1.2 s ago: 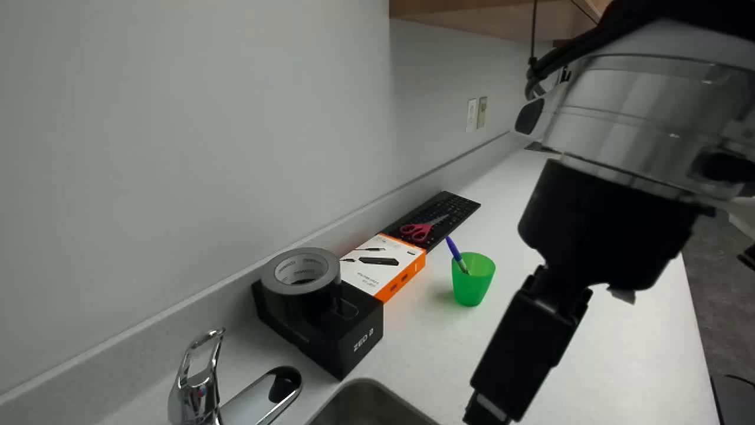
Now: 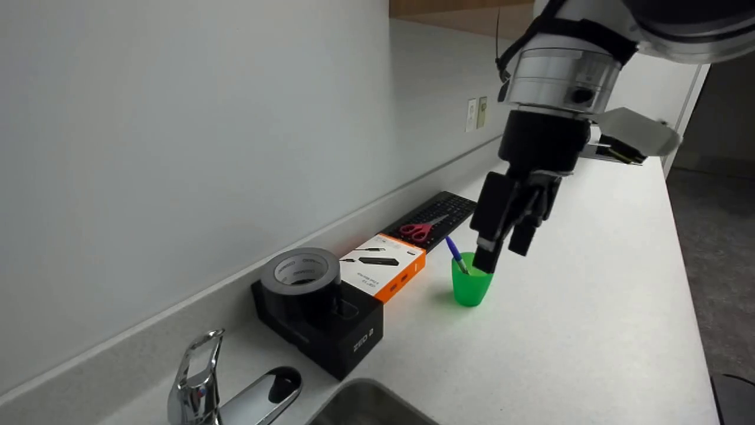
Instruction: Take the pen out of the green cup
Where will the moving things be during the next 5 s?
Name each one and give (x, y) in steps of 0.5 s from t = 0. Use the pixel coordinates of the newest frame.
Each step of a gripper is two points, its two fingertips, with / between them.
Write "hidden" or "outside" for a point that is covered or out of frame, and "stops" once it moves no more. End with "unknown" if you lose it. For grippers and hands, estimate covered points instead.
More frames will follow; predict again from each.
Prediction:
blue-capped gray pen: (461, 266) (461, 266) (461, 266) (461, 266) (461, 266) (461, 266) (460, 268) (458, 270) (458, 248) (467, 266) (471, 289)
black robot gripper: (483, 269)/(517, 253) (466, 235)/(502, 225) (464, 235)/(501, 224) (462, 238)/(498, 226) (452, 244)/(489, 232) (443, 250)/(479, 239) (441, 252)/(466, 244) (444, 250)/(452, 246) (445, 224)/(453, 221) (448, 236)/(457, 233) (447, 254)/(459, 248)

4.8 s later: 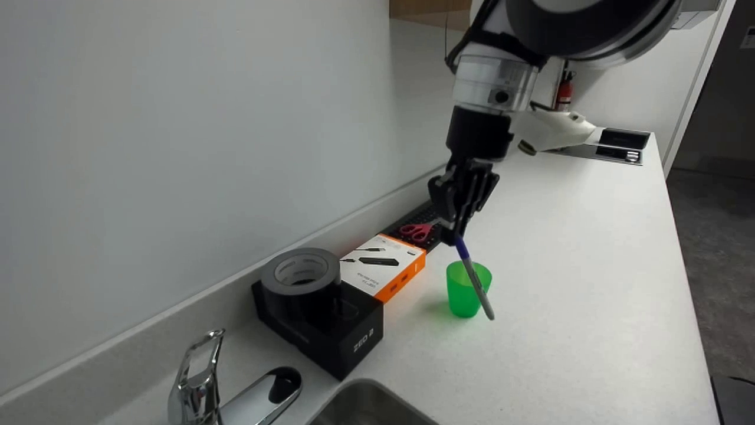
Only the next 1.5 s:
blue-capped gray pen: (473, 276) (469, 308) (465, 339) (461, 365)
black robot gripper: (449, 243)/(460, 240) (442, 269)/(458, 259) (435, 295)/(456, 279) (429, 316)/(454, 295)

